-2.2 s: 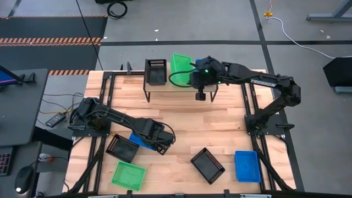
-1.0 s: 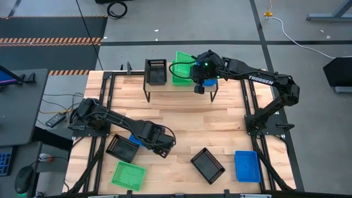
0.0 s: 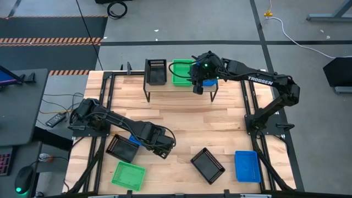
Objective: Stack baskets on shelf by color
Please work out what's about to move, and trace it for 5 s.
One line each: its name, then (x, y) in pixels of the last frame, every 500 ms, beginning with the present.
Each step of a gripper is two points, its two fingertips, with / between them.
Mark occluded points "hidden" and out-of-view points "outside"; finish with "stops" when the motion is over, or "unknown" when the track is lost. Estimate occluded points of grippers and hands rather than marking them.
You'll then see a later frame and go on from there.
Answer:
blue plastic basket: (143, 138) (143, 138) (144, 137) (156, 127) (171, 102) (189, 79) (201, 62) (205, 66) (205, 65) (205, 67) (206, 72)
robot's left gripper: (153, 147)/(157, 150) (151, 143)/(158, 147) (157, 141)/(163, 145) (165, 135)/(166, 135) (174, 114)/(174, 114) (193, 92)/(193, 92) (205, 79)/(205, 79) (207, 80)/(207, 81) (209, 77)/(209, 78) (209, 78)/(209, 80) (205, 72)/(206, 76)
robot's right gripper: (187, 80)/(188, 74) (201, 82)/(203, 76) (221, 90)/(222, 84) (229, 89)/(231, 82) (225, 88)/(227, 82) (230, 90)/(234, 86) (229, 91)/(234, 88) (230, 91)/(234, 88) (230, 91)/(234, 88) (230, 91)/(234, 88) (228, 90)/(232, 85)

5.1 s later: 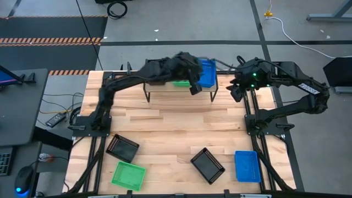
robot's left gripper: (203, 71)/(204, 74) (186, 70)/(187, 72) (174, 81)/(175, 83) (168, 83)/(169, 85) (169, 87)/(169, 89) (169, 88)/(169, 90) (162, 92)/(163, 94) (178, 114)/(181, 119) (192, 138)/(196, 144) (197, 149)/(200, 155) (194, 153)/(197, 159)
robot's right gripper: (226, 88)/(230, 83) (208, 87)/(210, 80) (206, 89)/(208, 83) (210, 86)/(210, 85) (212, 86)/(212, 85) (215, 84)/(215, 82) (215, 89)/(215, 87) (221, 115)/(221, 113) (227, 130)/(225, 122) (231, 133)/(230, 124) (231, 134)/(230, 125)

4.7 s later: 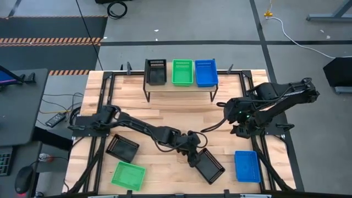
black plastic basket: (208, 166) (203, 161) (191, 151) (177, 138) (175, 123) (175, 123) (176, 123) (176, 123) (175, 117) (172, 106) (167, 93)
robot's left gripper: (197, 152)/(200, 158) (189, 150)/(191, 155) (184, 149)/(185, 150) (170, 126)/(170, 127) (170, 113)/(171, 116) (179, 129)/(182, 135) (179, 132)/(183, 139) (178, 132)/(180, 136) (178, 129)/(178, 129) (173, 117)/(174, 117) (169, 107)/(169, 107)
robot's right gripper: (232, 134)/(230, 125) (231, 133)/(230, 124) (229, 130)/(229, 121) (227, 127)/(227, 117) (226, 126)/(227, 117) (227, 126)/(228, 117) (228, 127)/(228, 117) (229, 126)/(229, 116) (230, 124)/(230, 114) stops

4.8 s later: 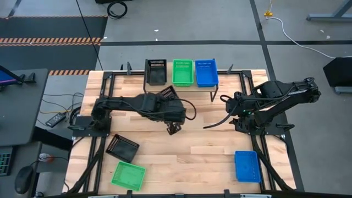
black plastic basket: (169, 102) (163, 79) (160, 69) (156, 62) (153, 62) (155, 65) (156, 67) (156, 70) (156, 70) (156, 71) (158, 72)
robot's left gripper: (171, 113)/(172, 113) (165, 92)/(165, 92) (160, 78)/(160, 78) (157, 74)/(157, 74) (150, 72)/(150, 72) (154, 76)/(154, 76) (155, 78)/(155, 80) (153, 77)/(153, 79) (153, 77)/(154, 80) (153, 76)/(153, 78) (154, 79)/(155, 81)
robot's right gripper: (230, 123)/(230, 113) (229, 122)/(229, 112) (229, 122)/(230, 112) (227, 118)/(230, 109) (226, 115)/(229, 106) stops

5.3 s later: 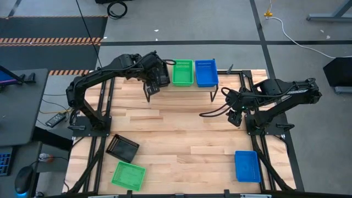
robot's left gripper: (155, 77)/(157, 80) (159, 81)/(160, 84) (152, 82)/(153, 85) (149, 82)/(150, 85) (158, 67)/(160, 69) (157, 81)/(158, 82) (150, 79)/(151, 81) (145, 76)/(145, 78) (152, 72)/(152, 73) (153, 85)/(153, 86) (154, 83)/(154, 83)

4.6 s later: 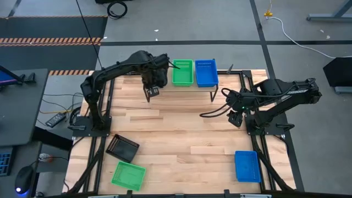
robot's left gripper: (152, 87)/(152, 87) (155, 81)/(156, 82) (159, 75)/(159, 76) (156, 70)/(161, 75) (155, 73)/(157, 81) (157, 75)/(159, 81) (158, 77)/(159, 78) (160, 75)/(160, 75) (159, 74)/(160, 74) (160, 71)/(161, 71) (161, 71)/(165, 71)

